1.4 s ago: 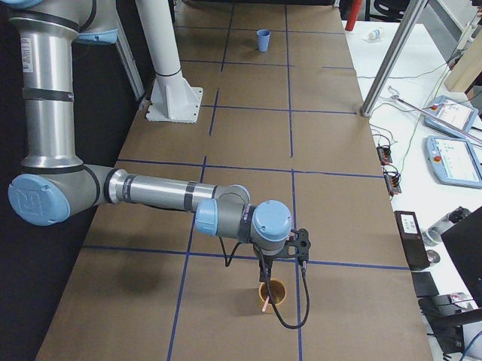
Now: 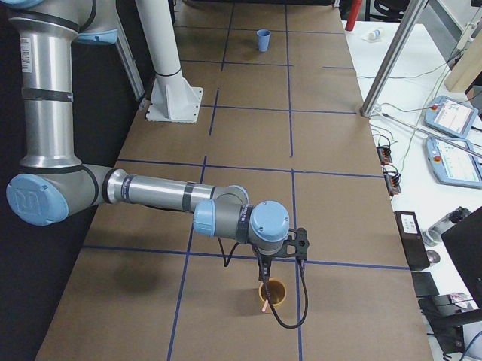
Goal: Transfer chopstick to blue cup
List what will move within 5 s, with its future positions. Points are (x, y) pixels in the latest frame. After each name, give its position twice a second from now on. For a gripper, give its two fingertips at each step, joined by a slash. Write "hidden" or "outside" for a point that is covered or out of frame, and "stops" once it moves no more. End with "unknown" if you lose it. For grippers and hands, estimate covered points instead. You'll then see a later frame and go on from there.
blue cup: (263, 41) (263, 41) (263, 41) (263, 41) (263, 41) (263, 41) (265, 37) (268, 53) (271, 71) (270, 86) (265, 96)
robot's left gripper: outside outside/(274, 6) (270, 19)/(271, 25) (265, 26)/(267, 33) (264, 29)/(265, 35) (264, 34)/(264, 36) (264, 32)/(264, 32) (272, 33)/(272, 34) (271, 67)/(271, 68) (267, 87)/(268, 87) (264, 91)/(264, 91)
robot's right gripper: (265, 244)/(264, 273) (267, 241)/(265, 270) (267, 240)/(266, 269) (268, 239)/(267, 268) (268, 239)/(267, 267) (268, 238)/(267, 267) (268, 236)/(267, 265) (269, 232)/(267, 261) (270, 231)/(269, 259) stops

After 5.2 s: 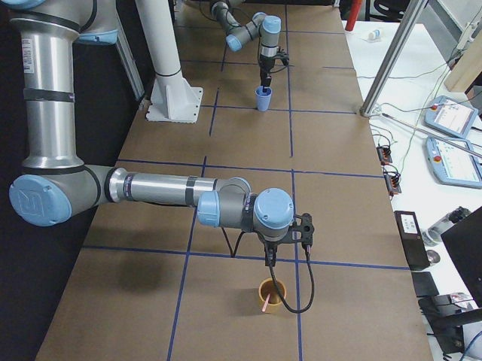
robot's left gripper: (263, 90)/(264, 93) (263, 81)/(266, 89) (267, 59)/(270, 66) (269, 47)/(272, 54) (268, 44)/(271, 50) (267, 42)/(270, 48) (267, 41)/(270, 47) stops
robot's right gripper: (271, 229)/(270, 257) (271, 229)/(270, 257) (265, 240)/(265, 270) (267, 249)/(270, 278) (273, 252)/(276, 282) (288, 259)/(296, 289) (275, 273)/(282, 303) (260, 284)/(267, 314) (255, 290)/(259, 314) (254, 301)/(256, 309) (256, 300)/(257, 306)

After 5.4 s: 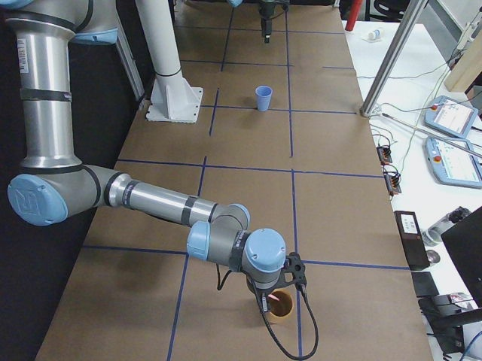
pink chopstick: (273, 298) (276, 276) (279, 255) (293, 199) (306, 137) (289, 100) (275, 78) (266, 75) (261, 76) (259, 81) (257, 85)
robot's left gripper: (264, 39)/(267, 44) (264, 39)/(266, 44) (264, 38)/(267, 44) (269, 30)/(271, 36) (275, 11)/(275, 17) outside/(273, 4) stops
robot's right gripper: (259, 295)/(260, 298) (261, 273)/(261, 276) (259, 246)/(260, 250) (285, 186)/(285, 189) (296, 123)/(296, 125) (280, 75)/(280, 77) (259, 64)/(259, 66) (255, 62)/(254, 63) (255, 64)/(254, 65) (254, 66)/(253, 67) (255, 62)/(250, 70)

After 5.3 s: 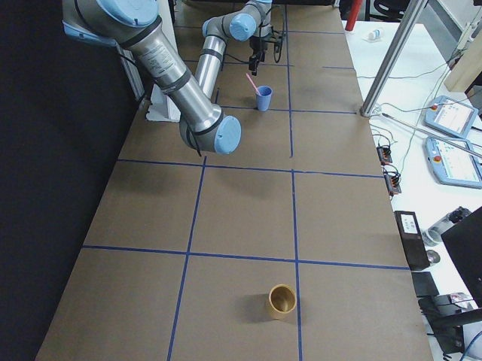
robot's left gripper: outside/(272, 3) outside outside outside outside outside stops
robot's right gripper: (260, 61)/(253, 74) (276, 91)/(272, 106) (283, 145)/(285, 164) (273, 209)/(278, 236) (259, 253)/(263, 283) (258, 251)/(256, 281) (261, 239)/(259, 267) stops

